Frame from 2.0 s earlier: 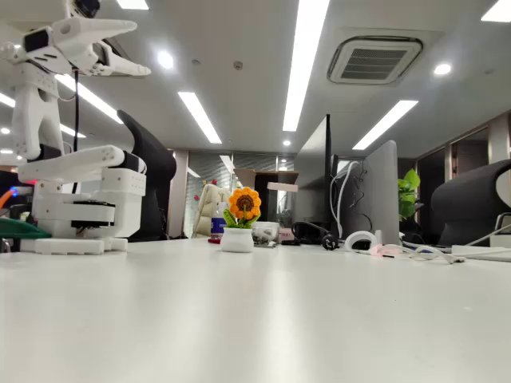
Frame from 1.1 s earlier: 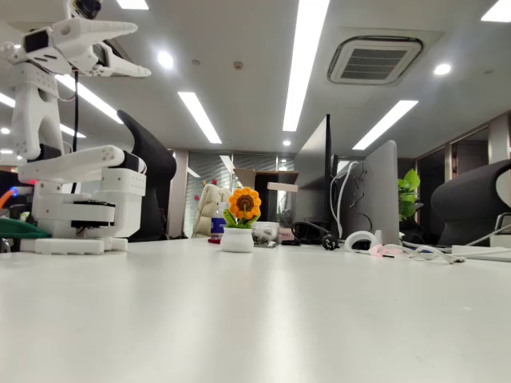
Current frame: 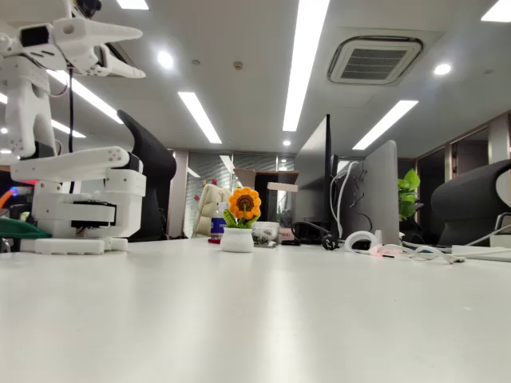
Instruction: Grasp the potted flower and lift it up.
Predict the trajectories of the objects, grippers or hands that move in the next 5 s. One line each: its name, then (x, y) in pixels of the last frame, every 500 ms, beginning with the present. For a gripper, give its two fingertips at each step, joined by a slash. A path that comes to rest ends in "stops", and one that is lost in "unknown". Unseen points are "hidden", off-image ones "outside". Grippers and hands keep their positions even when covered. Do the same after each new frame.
gripper: (140, 37)/(150, 88) (140, 38)/(150, 90) (175, 59)/(166, 108) (222, 110)/(188, 140) (244, 146)/(204, 164) (246, 169)/(206, 180) (248, 188)/(208, 195) (250, 201)/(210, 205) (248, 209)/(207, 210) stops

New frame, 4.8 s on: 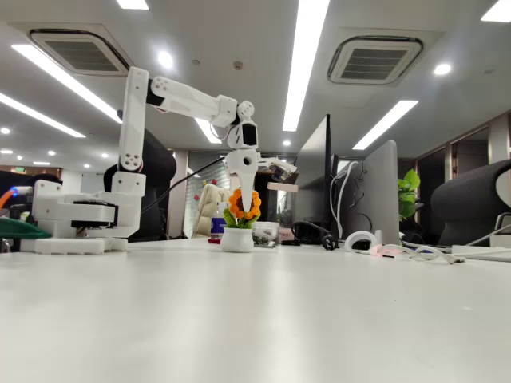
crocheted sunflower in white pot: (240, 221) (240, 221) (242, 213) (240, 196) (223, 147) (203, 95) (181, 65) (165, 46) (155, 44) stops
gripper: (246, 209)/(206, 210) (246, 212)/(226, 212) (245, 211)/(243, 211) (241, 187)/(240, 187) (222, 130)/(220, 131) (193, 80)/(192, 82) (169, 53)/(169, 55) (148, 37)/(148, 39) (142, 35)/(142, 37) (140, 35)/(140, 37) (145, 35)/(145, 37)

